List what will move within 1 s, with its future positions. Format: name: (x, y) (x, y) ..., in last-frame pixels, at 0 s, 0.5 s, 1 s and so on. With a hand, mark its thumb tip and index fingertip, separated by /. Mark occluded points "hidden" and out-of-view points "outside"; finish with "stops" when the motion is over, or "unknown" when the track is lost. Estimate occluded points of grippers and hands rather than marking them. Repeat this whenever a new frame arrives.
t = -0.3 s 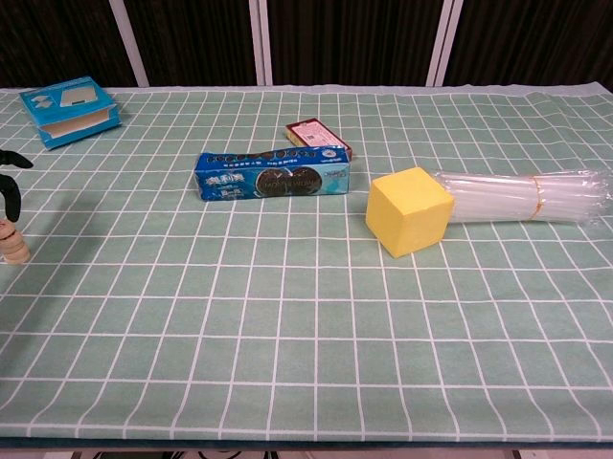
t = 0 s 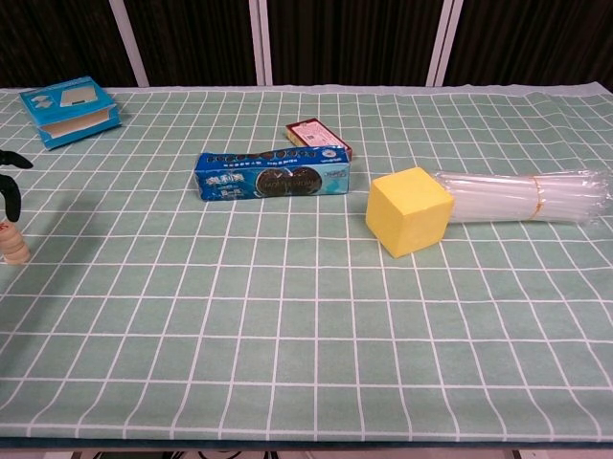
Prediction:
black robot hand: (13, 219)/(31, 164) (8, 200)/(15, 151) outside

